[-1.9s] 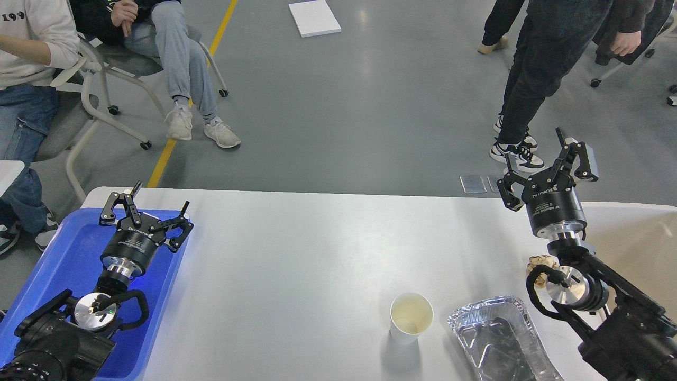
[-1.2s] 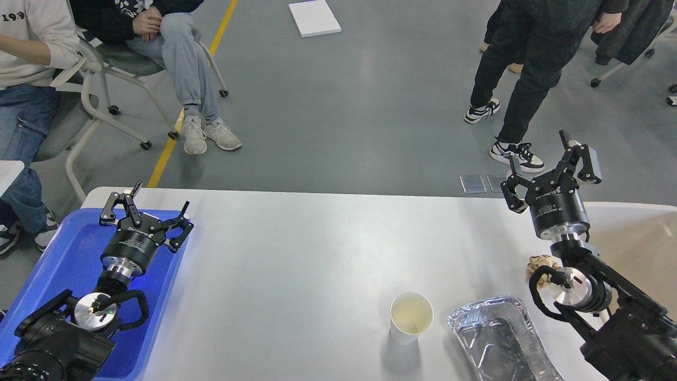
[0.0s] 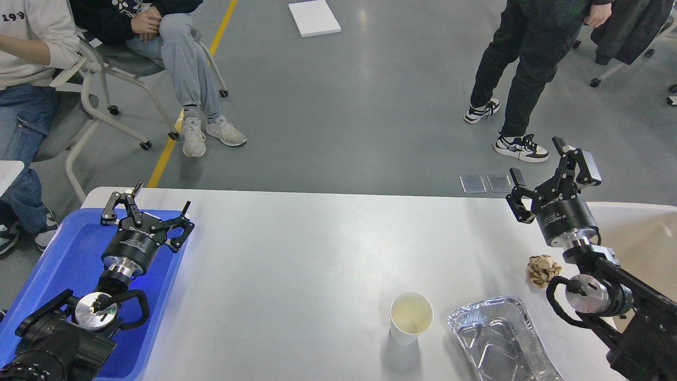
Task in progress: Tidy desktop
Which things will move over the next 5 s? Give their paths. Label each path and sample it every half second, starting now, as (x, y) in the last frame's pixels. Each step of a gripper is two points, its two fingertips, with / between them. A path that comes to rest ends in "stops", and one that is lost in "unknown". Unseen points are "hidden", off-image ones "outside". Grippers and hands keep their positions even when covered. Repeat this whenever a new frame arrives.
robot's right gripper: (564, 136)/(524, 163) (522, 149)/(502, 184) (521, 160)/(515, 198) (548, 184)/(558, 227) (502, 168)/(533, 200) (432, 132)/(475, 150) (416, 169)/(467, 174) (450, 208)/(504, 205) (468, 249)/(524, 246) (461, 239)/(518, 240) (444, 246)/(499, 251)

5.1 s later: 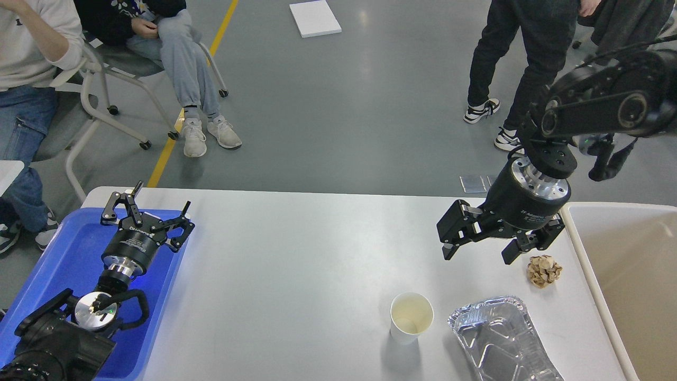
robot's right gripper: (438, 245)/(491, 251) (432, 257)/(481, 261) (432, 255)/(480, 260) (420, 262)/(466, 269) (412, 292)/(457, 298) (403, 292)/(446, 299) (400, 297)/(443, 304) (398, 299)/(439, 307) (402, 302)/(439, 307) (410, 308)/(433, 309) (422, 312)/(422, 312)

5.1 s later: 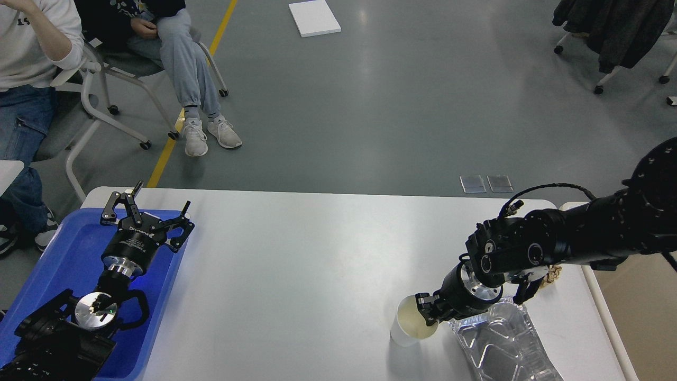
white paper cup: (414, 321) (414, 318) (420, 300) (439, 229) (454, 202) (471, 186) (513, 162) (566, 152) (640, 151) (676, 185) (676, 223)
robot's right gripper: (423, 313)/(423, 313) (422, 312)/(422, 312) (430, 276)/(430, 276) (446, 216)/(446, 216) (464, 188)/(464, 188) (477, 177)/(477, 177) (525, 152)/(525, 152) (584, 142)/(584, 142) (663, 155)/(663, 155) outside outside

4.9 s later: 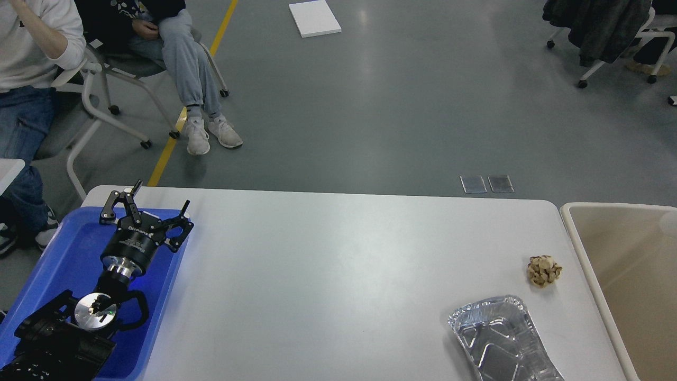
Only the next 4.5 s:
robot's right gripper: outside outside outside outside outside outside (675, 201)/outside (612, 174)/(652, 206) (510, 187)/(560, 198) (474, 210)/(527, 211)

